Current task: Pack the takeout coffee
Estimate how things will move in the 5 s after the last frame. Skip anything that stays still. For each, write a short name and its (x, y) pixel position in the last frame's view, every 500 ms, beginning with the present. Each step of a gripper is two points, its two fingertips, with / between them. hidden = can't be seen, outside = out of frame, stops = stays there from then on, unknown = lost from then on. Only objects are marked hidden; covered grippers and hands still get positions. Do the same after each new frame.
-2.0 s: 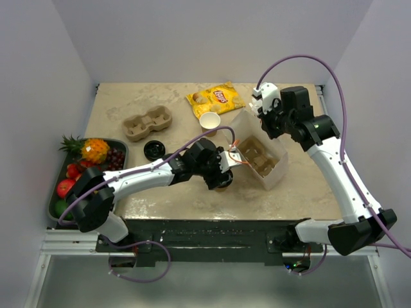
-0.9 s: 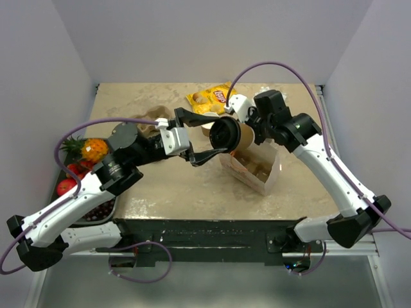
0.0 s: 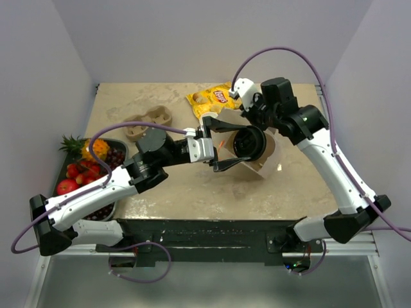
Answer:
brown coffee cup with black lid: (252, 144) (253, 147) (254, 149) (252, 152) (247, 156) (245, 162) (250, 167) (251, 172) (251, 172) hidden hidden
paper bag with orange handles: (249, 145) (249, 147) (248, 149) (248, 154) (245, 158) (243, 163) (240, 166) (236, 173) (234, 173) (232, 176) (232, 179)
cardboard cup carrier: (252, 155) (251, 156) (251, 157) (250, 159) (250, 161) (250, 166) (246, 166) (242, 167) (242, 167) hidden hidden
robot's left gripper: (247, 129)/(251, 156) (246, 138)/(252, 160) (242, 137)/(252, 156) (240, 140)/(253, 154) (236, 144)/(246, 161) (233, 144)/(241, 161) (244, 158)/(247, 178) (249, 163)/(250, 182) (250, 159)/(251, 177) (254, 165)/(253, 184) (252, 167)/(250, 185)
robot's right gripper: (250, 118)/(251, 118) (248, 125)/(248, 125) (251, 124)/(251, 124) (250, 130)/(250, 130) (247, 135)/(247, 135) (244, 142)/(244, 142) (243, 140)/(243, 139) (237, 147)/(237, 147) (235, 147)/(235, 147) (232, 153)/(232, 153) (231, 159)/(231, 158)

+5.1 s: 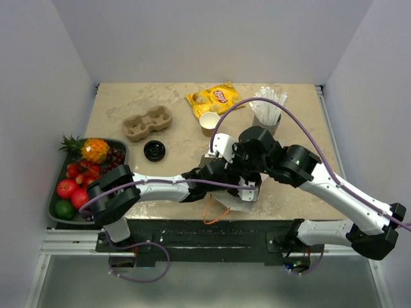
paper bag with orange handles: (232, 180) (234, 178) (234, 176) (233, 175) (235, 174) (244, 171) (234, 170) (229, 173) (233, 173) (235, 169) (234, 165)
robot's left gripper: (251, 166)/(249, 183) (249, 160)/(248, 178) (251, 160)/(249, 177) (249, 161)/(244, 177) (250, 160)/(243, 175) (258, 157)/(249, 171) (247, 158)/(234, 170) (240, 164)/(224, 173) (249, 164)/(234, 173) (251, 158)/(238, 171) (251, 157)/(241, 173)
robot's right gripper: (232, 160)/(232, 160) (232, 160)/(232, 160) (232, 155)/(232, 155) (232, 153)/(232, 153) (233, 152)/(233, 152) (243, 148)/(243, 148) (230, 149)/(231, 149) (222, 151)/(222, 151) (221, 151)/(221, 151) (221, 147)/(221, 147) (229, 147)/(229, 147)

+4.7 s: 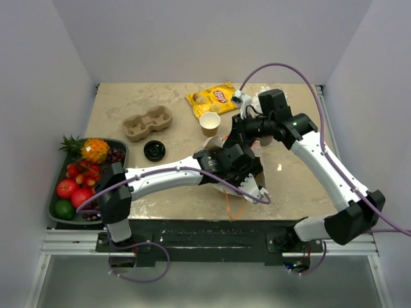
paper bag with orange handles: (235, 168) (233, 163) (233, 159) (238, 159) (236, 159) (235, 160) (239, 156) (243, 151) (248, 149) stops
cardboard cup carrier: hidden hidden hidden (238, 162) (234, 159) (230, 163) (236, 160) (242, 157) (247, 157) stops
robot's left gripper: (250, 157)/(238, 171) (250, 156)/(242, 172) (242, 154)/(236, 173) (234, 143)/(234, 143) (209, 108)/(219, 131) (224, 127)/(227, 144) (235, 158)/(235, 170) (232, 129)/(237, 157) (200, 89)/(218, 110) (209, 88)/(222, 103) (235, 94)/(242, 105)
robot's right gripper: (224, 146)/(224, 146) (229, 146)/(229, 146) (228, 137)/(228, 137) (236, 140)/(236, 140) (239, 141)/(239, 141) (238, 135)/(239, 135) (233, 147)/(233, 147) (238, 136)/(247, 129) (232, 120)/(247, 108) (261, 90)/(274, 85) (286, 95)/(299, 93)

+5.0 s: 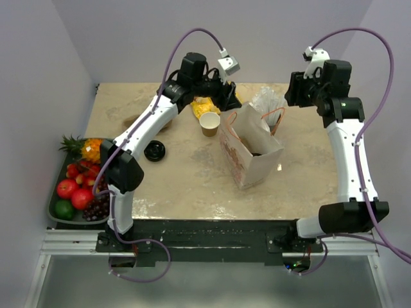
brown coffee cup with black lid: (252, 163) (252, 163) (252, 163) (242, 164) (238, 169) (209, 177) (220, 182) (226, 185) (226, 186) (227, 187) hidden
paper bag with orange handles: (249, 148) (249, 148) (248, 149) (235, 153) (231, 162) (206, 170) (218, 171) (224, 172) stops
cardboard cup carrier: (247, 157) (247, 157) (247, 157) (234, 158) (231, 167) (211, 164) (218, 167) (222, 168) stops
robot's left gripper: (235, 95)/(242, 105) (235, 106)/(238, 110) (233, 112)/(233, 112) (218, 122)/(218, 122) (207, 137)/(207, 137) (209, 134)/(209, 134) (216, 137)/(216, 137) (217, 135)/(217, 135) (217, 135)/(217, 135) (216, 138)/(216, 138) (215, 144)/(215, 144)
robot's right gripper: (286, 96)/(299, 94) (283, 101)/(295, 99) (279, 105)/(291, 103) (275, 112)/(285, 110) (272, 115)/(281, 112) (272, 121)/(282, 118) (270, 121)/(280, 118) (225, 118)/(230, 105) (221, 176)/(217, 163) (230, 196)/(223, 182) (230, 193)/(224, 180)

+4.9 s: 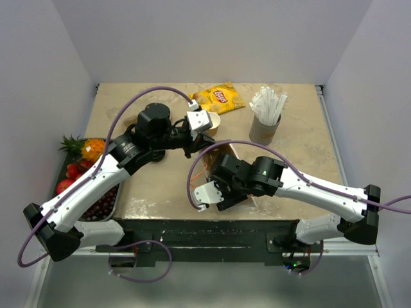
paper bag with orange handles: (227, 175) (224, 169) (225, 164) (223, 160) (216, 157) (214, 160) (213, 160) (211, 163) (211, 164) (216, 163) (217, 162)
cardboard cup carrier: (223, 169) (223, 167) (222, 166) (219, 164) (212, 159) (211, 163) (211, 163) (211, 164) (213, 165) (217, 165) (218, 165)
robot's left gripper: (215, 142)/(215, 142) (215, 146)/(215, 146) (213, 141)/(213, 141) (206, 136)/(206, 136) (197, 131)/(197, 131) (195, 142)/(195, 142) (197, 145)/(197, 145) (197, 143)/(197, 143) (200, 144)/(200, 144) (200, 139)/(200, 139) (200, 138)/(200, 138)
robot's right gripper: (231, 194)/(225, 180) (226, 193)/(221, 180) (222, 178)/(219, 157) (220, 156)/(223, 150) (221, 163)/(221, 163) (224, 169)/(224, 168) (218, 172)/(222, 165) (211, 183)/(214, 176) (205, 187)/(207, 180) (206, 181)/(208, 177) (215, 166)/(216, 164)

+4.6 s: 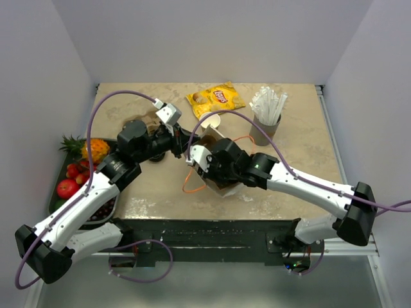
paper bag with orange handles: (217, 163) (217, 162) (216, 161) (214, 160) (212, 161) (213, 162) (219, 167) (221, 169) (220, 169) (219, 168) (225, 167)
robot's left gripper: (200, 137)/(200, 137) (200, 138)/(200, 138) (200, 139)/(200, 139) (201, 140)/(201, 140) (202, 141)/(202, 141) (202, 142)/(202, 142) (202, 140)/(202, 140) (203, 143)/(203, 143) (204, 144)/(204, 144) (205, 144)/(205, 144) (207, 138)/(207, 138)
robot's right gripper: (207, 176)/(208, 172) (217, 166)/(217, 163) (223, 165)/(223, 165) (223, 170)/(223, 170) (213, 172)/(213, 172) (216, 181)/(216, 180) (214, 179)/(215, 175) (216, 179)/(216, 174) (218, 174)/(218, 171) (218, 172)/(218, 169) (213, 169)/(213, 160)

